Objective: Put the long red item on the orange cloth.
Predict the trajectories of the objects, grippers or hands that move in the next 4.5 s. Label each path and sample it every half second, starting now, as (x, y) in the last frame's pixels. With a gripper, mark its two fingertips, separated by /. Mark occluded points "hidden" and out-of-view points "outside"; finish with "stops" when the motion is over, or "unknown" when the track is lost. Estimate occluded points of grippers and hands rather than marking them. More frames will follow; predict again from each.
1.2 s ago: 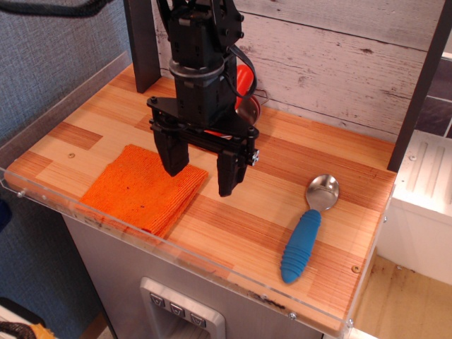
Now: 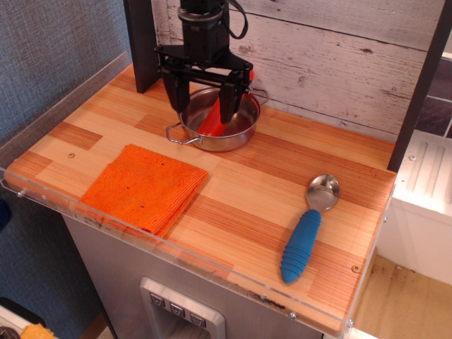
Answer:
red toy sausage: (226, 104) (226, 104) (226, 104) (202, 100) (178, 96) (152, 118) (124, 159) (129, 169) (132, 175) (132, 175)
black robot gripper: (182, 110)/(226, 121) (189, 114)/(231, 124) (199, 122)/(239, 133) (176, 122)/(212, 131) (154, 121)/(185, 130) (127, 142)/(157, 152) (98, 178)/(127, 189) (96, 184)/(135, 200) (98, 172)/(142, 192) (105, 132)/(148, 156)

